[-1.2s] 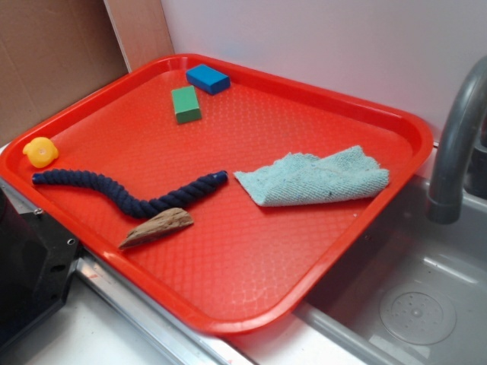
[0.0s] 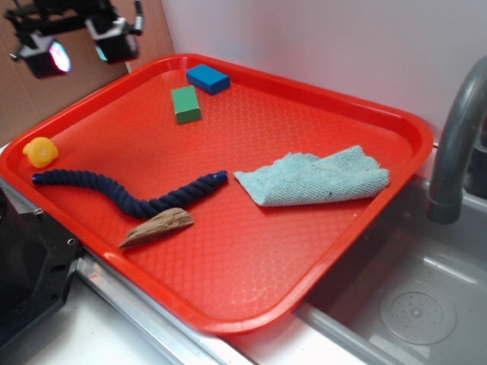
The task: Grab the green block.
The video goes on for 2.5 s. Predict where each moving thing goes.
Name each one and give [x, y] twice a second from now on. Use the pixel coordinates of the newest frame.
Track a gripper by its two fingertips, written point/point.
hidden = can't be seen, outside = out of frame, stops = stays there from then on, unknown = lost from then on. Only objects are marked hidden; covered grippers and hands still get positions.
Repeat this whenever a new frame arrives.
green block: [186, 104] [186, 104] [184, 103] [175, 100] [150, 79] hidden
robot's right gripper: [63, 73]/[119, 61] [141, 94]/[194, 83] [161, 90]/[210, 75] [154, 111]/[198, 103] [136, 91]/[161, 90] outside/[117, 2]

